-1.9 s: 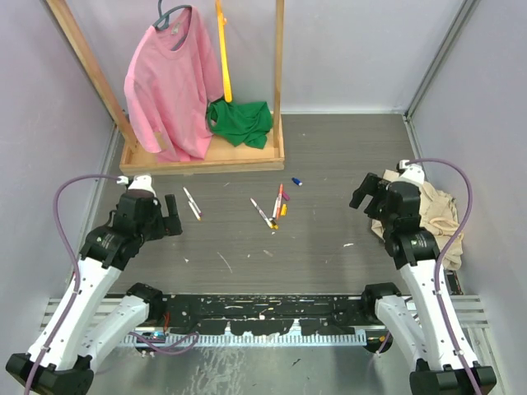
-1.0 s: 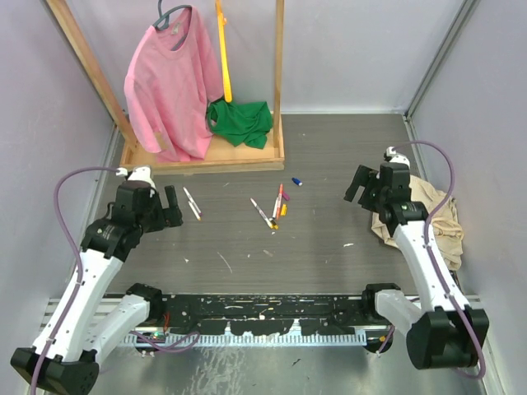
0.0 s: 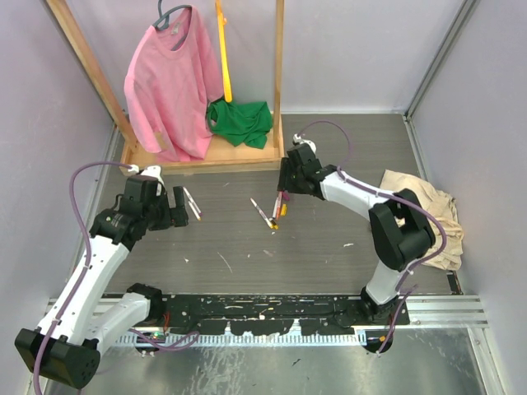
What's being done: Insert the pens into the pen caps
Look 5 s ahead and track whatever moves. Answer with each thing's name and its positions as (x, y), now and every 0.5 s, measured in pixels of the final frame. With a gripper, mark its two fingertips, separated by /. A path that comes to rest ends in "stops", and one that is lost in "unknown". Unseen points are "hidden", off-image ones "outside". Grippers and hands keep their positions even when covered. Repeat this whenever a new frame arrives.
orange pen: (279, 202) (279, 202) (279, 202) (278, 198) (288, 206) (290, 221) (286, 232) (282, 231) (272, 228) (250, 222) (227, 216)
robot's left gripper: (155, 221)/(186, 216) (155, 220)/(186, 216) (155, 220)/(186, 215) (154, 219)/(185, 214) (162, 211)/(190, 209) (208, 218)/(230, 221) (260, 225)/(281, 233) (273, 223)/(287, 228) (282, 224)/(286, 225) (274, 223)/(276, 224) (230, 213)/(232, 213)
robot's right gripper: (280, 187)/(294, 188) (275, 187)/(286, 189) (278, 188)/(281, 188) (278, 180)/(280, 180) (292, 176)/(295, 177) (292, 197)/(294, 197) (287, 207)/(289, 207) (283, 208)/(285, 209) (282, 206)/(283, 207) (280, 207)/(286, 208) (280, 219)/(292, 217)

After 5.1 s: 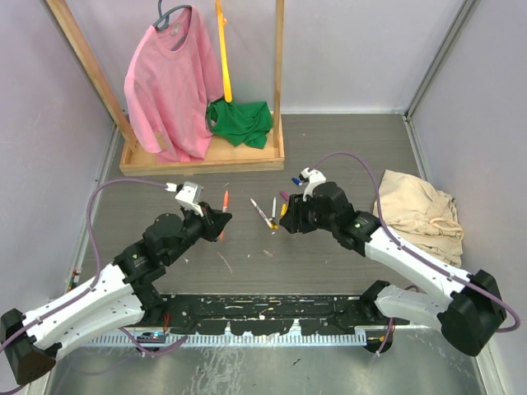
orange pen: (224, 215) (220, 216) (218, 218) (216, 218) (215, 218) (215, 217) (215, 211) (228, 213) (241, 219) (245, 217) (246, 216)
clear pen cap: (268, 253) hidden hidden hidden hidden hidden hidden (268, 202) (268, 186) stops
robot's left gripper: (227, 212)/(229, 213) (218, 214)/(221, 215) (222, 215)/(224, 216) (219, 214)/(221, 215) (218, 214)/(220, 215) (217, 214)/(219, 215) (220, 208)/(222, 209) (233, 211)/(235, 213) (247, 218)/(249, 220) (251, 216)/(252, 219) (252, 216)/(253, 218)
robot's right gripper: (280, 222)/(292, 219) (266, 246)/(274, 240) (267, 250)/(273, 245) (266, 250)/(270, 246) (267, 249)/(269, 247) (270, 240)/(272, 238) (273, 215)/(275, 215) (271, 195)/(272, 195) (272, 179)/(273, 179) stops

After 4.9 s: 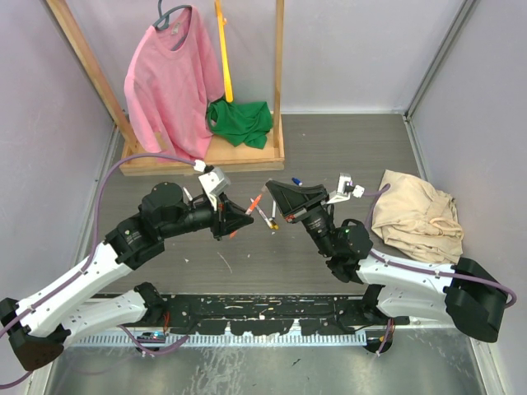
orange pen: (246, 216) (247, 215) (248, 214) (248, 214) (248, 213) (245, 210) (242, 211) (241, 214) (239, 216) (238, 223) (233, 236)
clear pen cap: (266, 186) (267, 186) (266, 187) (263, 188) (259, 188) (254, 186) (251, 187) (249, 191) (247, 195) hidden hidden
robot's left gripper: (251, 216)/(252, 218) (253, 215)/(254, 217) (253, 214)/(254, 217) (254, 214)/(255, 216) (254, 214)/(255, 216) (252, 210)/(253, 211) (247, 212)/(249, 214) (247, 214)/(249, 216) (246, 215)/(247, 217) (244, 218)/(245, 219) (237, 235)/(239, 237)
robot's right gripper: (268, 181)/(269, 180) (270, 181)/(270, 180) (267, 183)/(268, 182) (263, 187)/(264, 186) (259, 187)/(260, 186) (261, 197)/(264, 192) (268, 183)/(275, 179) (244, 184)/(253, 181) (245, 187)/(246, 186) (242, 193)/(243, 193) (236, 214)/(238, 214)

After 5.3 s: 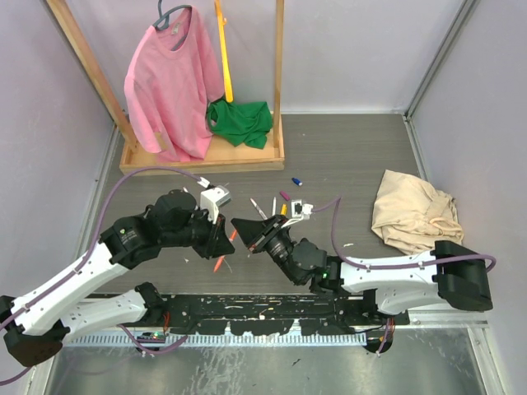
orange pen: (227, 248) (226, 244) (230, 209) (232, 203) (238, 210) (242, 215) (242, 216) (240, 223) (233, 238) stops
robot's left gripper: (231, 244)/(233, 245) (231, 240)/(233, 241) (237, 202)/(238, 204) (237, 201)/(239, 203) (244, 210)/(245, 212) (248, 217)/(249, 219) (248, 217)/(250, 219) (248, 217)/(249, 219) (240, 235)/(241, 237) (229, 245)/(230, 247) (234, 224)/(235, 227)
robot's right gripper: (232, 224)/(233, 224) (231, 217)/(233, 217) (232, 201)/(239, 198) (240, 209)/(248, 205) (247, 197)/(258, 192) (247, 175)/(259, 172) (238, 184)/(247, 180) (241, 186)/(243, 185) (233, 210)/(235, 209) (225, 218)/(228, 218) (226, 208)/(233, 205)

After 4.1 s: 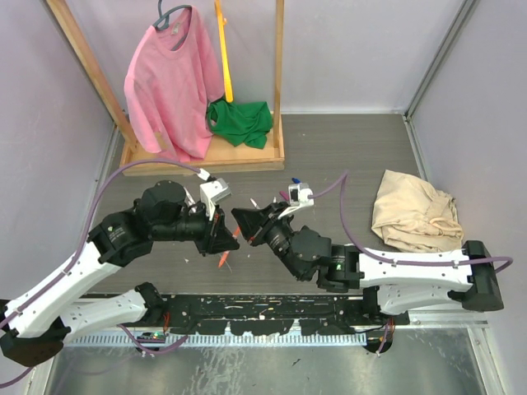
orange pen: (231, 242) (232, 241) (233, 240) (234, 239) (235, 239) (236, 238) (236, 237) (237, 236) stops
robot's left gripper: (237, 239)/(238, 241) (229, 242)/(231, 244) (233, 221)/(234, 223) (228, 226)/(229, 228) (230, 220)/(232, 222) (232, 215)/(233, 216) (233, 217)/(235, 218) (228, 214)/(235, 220) (213, 214)/(229, 226) (204, 210)/(221, 224) (210, 209)/(228, 224)
robot's right gripper: (232, 214)/(234, 214) (225, 215)/(228, 215) (226, 211)/(236, 206) (253, 217)/(262, 210) (232, 235)/(242, 227) (223, 239)/(233, 231) (223, 233)/(228, 229) (232, 222)/(235, 221) (265, 213)/(268, 211) (265, 225)/(265, 222) (260, 219)/(259, 216)

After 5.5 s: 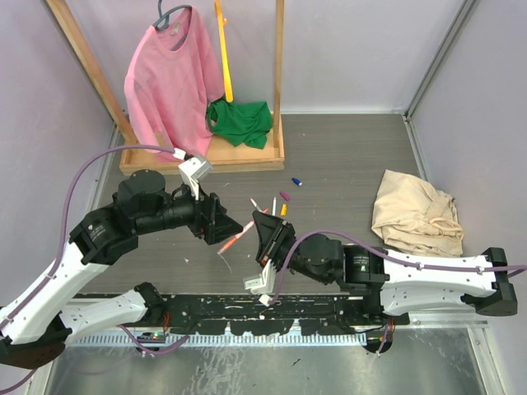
orange pen: (240, 233) (240, 231) (239, 229) (238, 228) (237, 226) (237, 224) (236, 222) (235, 221) (234, 219) stops
clear pen cap: (263, 212) (261, 210) (258, 208) (256, 205) (254, 203) (252, 201) (250, 199) (248, 196) (246, 194) (243, 192) (241, 189)
robot's left gripper: (227, 212)/(242, 227) (236, 220)/(247, 231) (244, 228)/(245, 229) (241, 222)/(242, 223) (238, 218)/(240, 219) (235, 213)/(236, 214) (236, 212)/(237, 213) (236, 212)/(237, 214) (231, 209)/(238, 215) (233, 211)/(240, 217) (237, 214)/(241, 219)
robot's right gripper: (254, 216)/(252, 214) (250, 211)/(249, 209) (247, 211)/(246, 210) (252, 218)/(247, 209) (247, 229)/(262, 210) (254, 204)/(263, 207) (242, 188)/(249, 194) (230, 194)/(232, 195) stops

